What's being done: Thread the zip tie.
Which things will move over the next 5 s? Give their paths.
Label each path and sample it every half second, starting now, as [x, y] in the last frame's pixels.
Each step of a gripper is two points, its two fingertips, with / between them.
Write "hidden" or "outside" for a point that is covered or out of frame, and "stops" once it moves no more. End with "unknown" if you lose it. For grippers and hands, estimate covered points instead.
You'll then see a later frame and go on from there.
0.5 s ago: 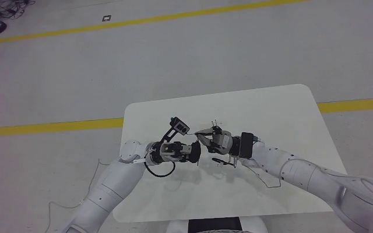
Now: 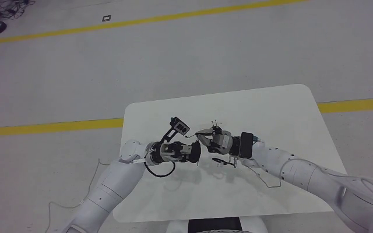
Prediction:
black zip tie: [195, 135] [196, 133] [198, 131] [199, 132] [200, 135] [199, 137] stops
right gripper: [195, 133]/[196, 135] [196, 134]/[197, 136] [197, 134]/[197, 137] [197, 135]/[198, 137] [196, 136]/[198, 138] [195, 137]/[196, 140] [195, 138]/[196, 140] [204, 128]/[199, 143] [216, 121]/[208, 143] [230, 116]/[218, 143] [241, 112]/[228, 140]

